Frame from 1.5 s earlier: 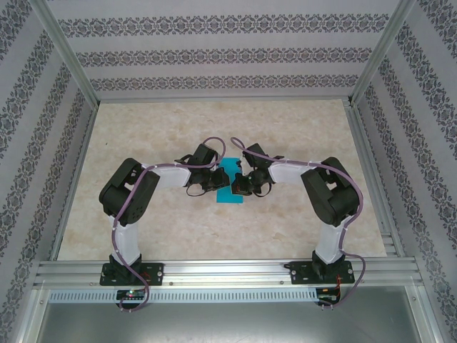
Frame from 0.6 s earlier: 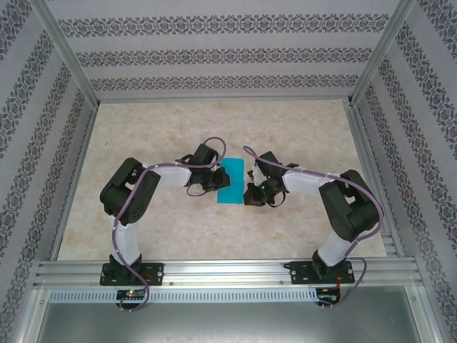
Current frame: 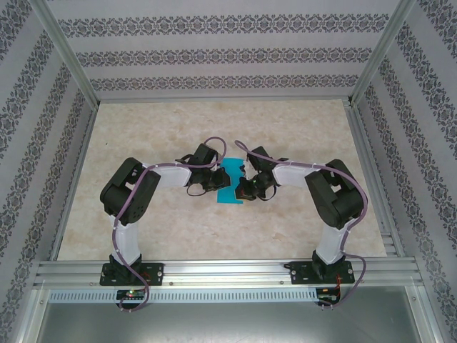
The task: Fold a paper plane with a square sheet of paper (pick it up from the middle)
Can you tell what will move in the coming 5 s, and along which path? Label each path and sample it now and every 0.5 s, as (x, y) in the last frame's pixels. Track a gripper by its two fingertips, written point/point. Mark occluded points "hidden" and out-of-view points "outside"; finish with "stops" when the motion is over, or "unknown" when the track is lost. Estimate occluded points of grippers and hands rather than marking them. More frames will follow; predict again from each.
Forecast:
robot's left gripper: (227, 186)/(229, 185) (226, 184)/(228, 184) (215, 175)/(217, 175) (209, 176)/(213, 175) (223, 186)/(226, 184) (226, 191)/(230, 188) (228, 191)/(232, 188) (231, 189)/(236, 186) (231, 189)/(236, 186) (230, 188)/(234, 185) (235, 186)/(239, 183)
robot's right gripper: (236, 199)/(236, 199) (238, 200)/(238, 200) (238, 200)/(238, 200) (237, 195)/(241, 196) (240, 175)/(247, 177) (241, 182)/(244, 182) (244, 181)/(245, 181) stops

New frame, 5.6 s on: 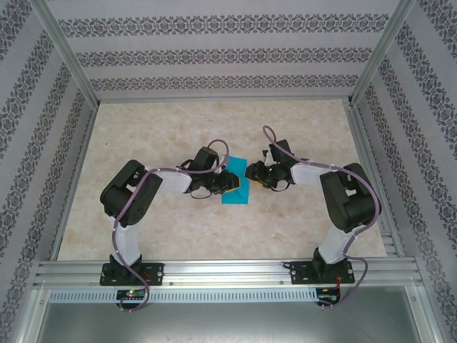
teal folded paper: (236, 181) (236, 180) (228, 172) (219, 163) (216, 160) (223, 167) (230, 174) (232, 179) (232, 181) stops
robot's left gripper: (236, 188)/(240, 186) (237, 186)/(238, 186) (223, 167)/(223, 167) (205, 158)/(206, 159) (220, 178)/(221, 179) (224, 183)/(228, 186) (230, 177)/(247, 185) (185, 180)/(201, 177) (183, 183)/(195, 178) (190, 184)/(200, 180) (210, 186)/(219, 183)
robot's right gripper: (246, 176)/(253, 181) (249, 172)/(258, 177) (259, 164)/(272, 171) (280, 169)/(296, 178) (297, 172)/(312, 185) (296, 174)/(311, 187) (291, 166)/(305, 178) (228, 166)/(235, 168) (210, 181)/(214, 182) (218, 193)/(223, 192) (232, 176)/(237, 177)

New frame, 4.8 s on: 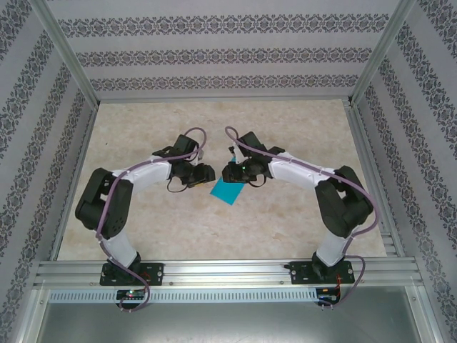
robot's left gripper: (203, 183)/(213, 180) (214, 189)/(222, 187) (221, 191)/(227, 190) (231, 188)/(232, 188) (230, 187)/(231, 187) (230, 187)/(231, 187) (230, 189)/(233, 188) (232, 180)/(234, 180) (232, 183)/(234, 183) (232, 182)/(234, 182) (231, 178)/(233, 178)
robot's right gripper: (224, 179)/(230, 179) (237, 178)/(243, 179) (250, 179)/(259, 182) (249, 185)/(257, 191) (242, 194)/(249, 200) (239, 197)/(245, 201) (243, 200)/(244, 201) (245, 204)/(245, 205) (237, 190)/(237, 190) stops

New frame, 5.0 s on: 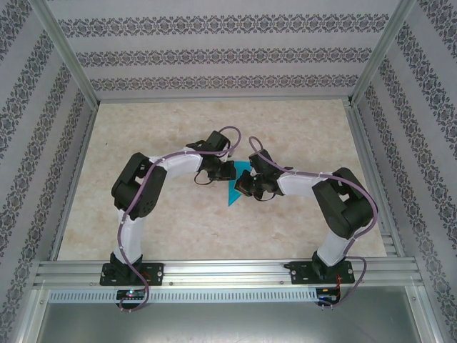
robot's left gripper: (231, 178)/(233, 178) (230, 181)/(232, 180) (230, 180)/(232, 180) (230, 181)/(232, 180) (230, 180)/(232, 180) (208, 163)/(212, 162) (212, 174)/(214, 173) (227, 186)/(229, 185) stops

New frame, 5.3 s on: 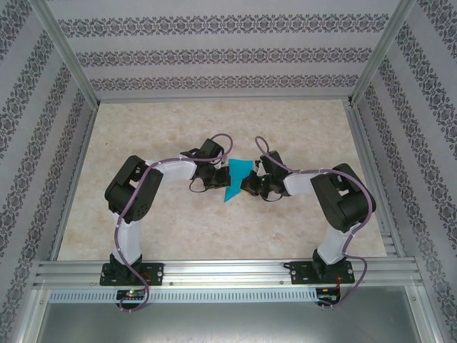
robot's left gripper: (228, 185)/(228, 185) (227, 185)/(228, 185) (227, 185)/(228, 185) (227, 185)/(228, 185) (227, 185)/(228, 185) (226, 185)/(227, 184) (230, 184)/(231, 184) (228, 195)/(228, 195) (228, 196)/(228, 196) (226, 198)/(226, 198) (220, 204)/(221, 204)
robot's right gripper: (240, 188)/(240, 188) (243, 183)/(243, 183) (246, 181)/(247, 181) (249, 178)/(249, 178) (236, 181)/(237, 181) (234, 188)/(234, 189) stops

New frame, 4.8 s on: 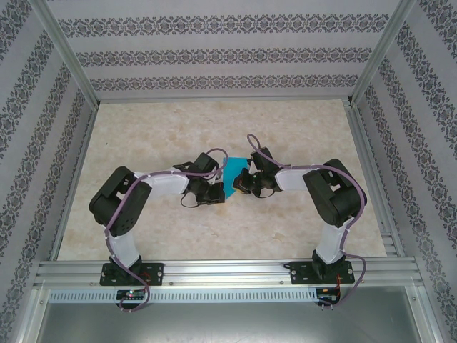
robot's left gripper: (222, 202)/(223, 202) (225, 195)/(226, 195) (225, 197)/(225, 197) (225, 197)/(225, 197) (224, 197)/(224, 197) (224, 198)/(224, 198) (224, 198)/(224, 198) (226, 196)/(226, 196) (229, 195)/(229, 195) (220, 206)/(220, 206) (224, 191)/(224, 191)
robot's right gripper: (233, 188)/(233, 188) (233, 188)/(233, 188) (233, 187)/(233, 188) (228, 189)/(228, 189) (230, 190)/(230, 190) (247, 174)/(247, 174) (233, 179)/(234, 180) (232, 186)/(232, 186) stops

